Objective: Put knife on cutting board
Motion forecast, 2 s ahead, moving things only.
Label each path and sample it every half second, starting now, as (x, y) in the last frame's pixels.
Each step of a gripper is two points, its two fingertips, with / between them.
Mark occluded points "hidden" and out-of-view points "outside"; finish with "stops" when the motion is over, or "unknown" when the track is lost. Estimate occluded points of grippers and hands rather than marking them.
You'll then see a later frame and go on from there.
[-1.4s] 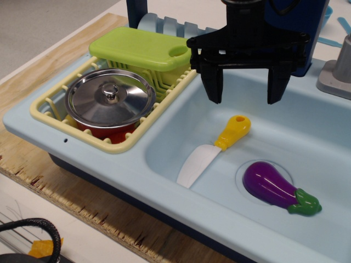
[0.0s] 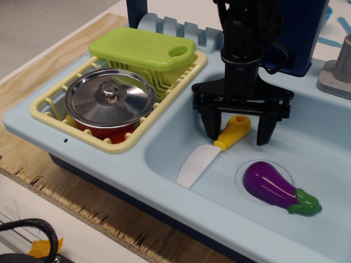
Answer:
yellow-handled toy knife: (214, 149) (217, 149) (215, 133) (207, 92) (199, 51)
black robot gripper: (213, 140)/(261, 145) (224, 137)/(256, 146) (230, 121)/(253, 132) (229, 85)/(251, 95) (229, 48)/(249, 58)

